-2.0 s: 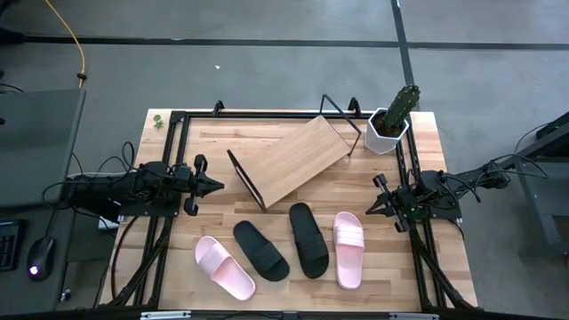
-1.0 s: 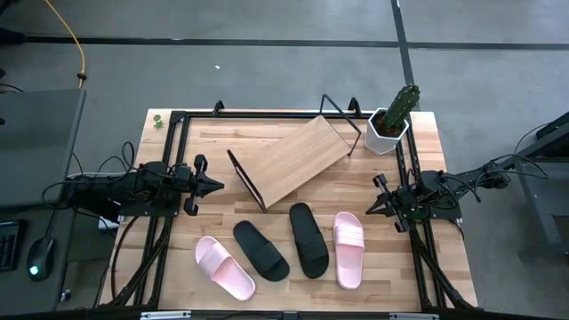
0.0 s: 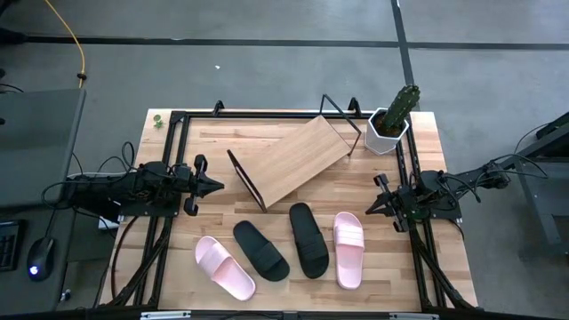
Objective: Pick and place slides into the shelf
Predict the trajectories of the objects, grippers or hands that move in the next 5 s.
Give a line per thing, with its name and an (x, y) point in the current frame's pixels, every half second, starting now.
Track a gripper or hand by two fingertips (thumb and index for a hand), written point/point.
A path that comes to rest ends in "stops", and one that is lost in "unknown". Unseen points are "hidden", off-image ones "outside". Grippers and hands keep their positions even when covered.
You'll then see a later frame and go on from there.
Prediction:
robot's left gripper: (224, 187)/(224, 187) (224, 186)/(224, 186) (224, 184)/(224, 184) (225, 183)/(225, 183) (224, 181)/(224, 181) (222, 177)/(222, 177) (209, 166)/(209, 166) (203, 156)/(203, 156) (209, 140)/(209, 140) (208, 147)/(208, 147) (207, 145)/(207, 145)
robot's right gripper: (365, 213)/(365, 213) (366, 213)/(366, 213) (361, 196)/(361, 196) (359, 188)/(359, 188) (359, 186)/(359, 186) (361, 184)/(361, 184) (375, 173)/(375, 173) (381, 163)/(381, 163) (379, 151)/(379, 151) (383, 143)/(383, 143) (375, 145)/(375, 145)

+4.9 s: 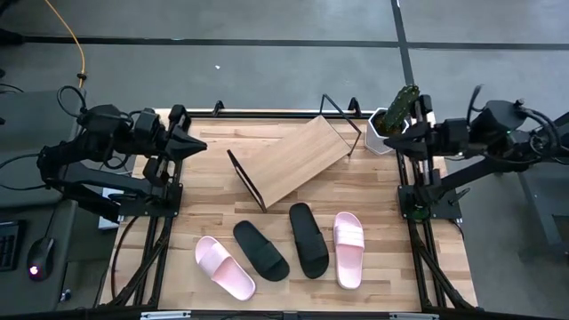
robot's left gripper: (207, 146)/(207, 146) (205, 144)/(205, 144) (208, 146)/(207, 146) (209, 147)/(209, 147) (210, 149)/(210, 149) (210, 149)/(210, 150) (212, 152)/(212, 152) (213, 155)/(213, 155) stops
robot's right gripper: (380, 142)/(380, 142) (361, 155)/(361, 155) (355, 172)/(355, 172) (352, 200)/(352, 200) (356, 222)/(356, 222) (351, 239)/(351, 239) (348, 252)/(348, 252) (348, 266)/(348, 266) (345, 276)/(345, 276) (342, 281)/(342, 281) (348, 269)/(348, 269)

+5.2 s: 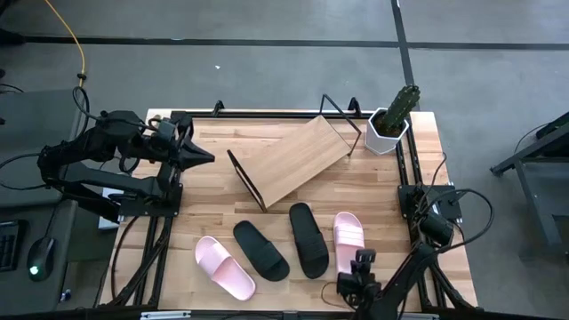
pink slide sandal: (349, 250) (349, 250) (349, 250) (349, 250) (349, 250) (349, 250) (358, 243) stops
robot's right gripper: (353, 261)/(353, 261) (351, 258)/(351, 258) (347, 260)/(347, 256) (343, 256)/(343, 252) (341, 253)/(341, 249) (342, 252)/(341, 245) (364, 239)/(365, 232) (358, 244)/(360, 237) (361, 236)/(362, 229) (359, 234)/(360, 228) (360, 230)/(360, 230)

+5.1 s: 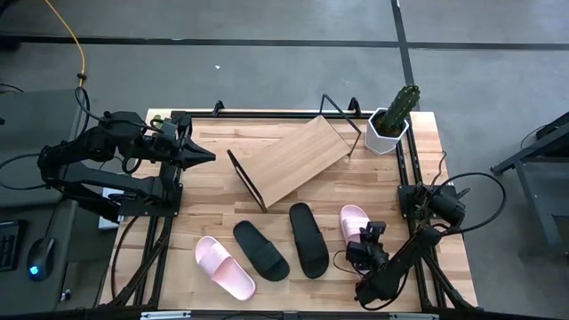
pink slide sandal: (358, 241) (356, 233) (352, 224) (349, 206) (349, 189) (347, 176) (339, 167) (335, 157) (333, 148) (330, 142) (327, 139)
robot's left gripper: (215, 157)/(215, 157) (215, 157)/(215, 157) (215, 157)/(215, 157) (215, 157)/(215, 157) (215, 157)/(215, 157) (223, 159)/(223, 159) stops
robot's right gripper: (361, 229)/(361, 229) (357, 223)/(357, 223) (353, 211)/(353, 211) (350, 193)/(350, 193) (352, 177)/(352, 177) (347, 165)/(347, 165) (336, 153)/(336, 153) (334, 142)/(334, 142) (331, 133)/(331, 133) (325, 127)/(325, 127) (321, 126)/(321, 126)

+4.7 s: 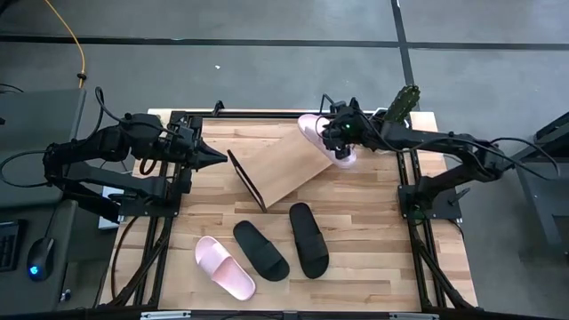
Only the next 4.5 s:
hand on the right: outside outside (373, 318)/(379, 316) (366, 318)/(371, 313) (363, 318)/(367, 311) (364, 318)/(369, 311) (367, 318)/(371, 309) (368, 317)/(372, 307) (368, 317)/(373, 310) (368, 318)/(373, 313)

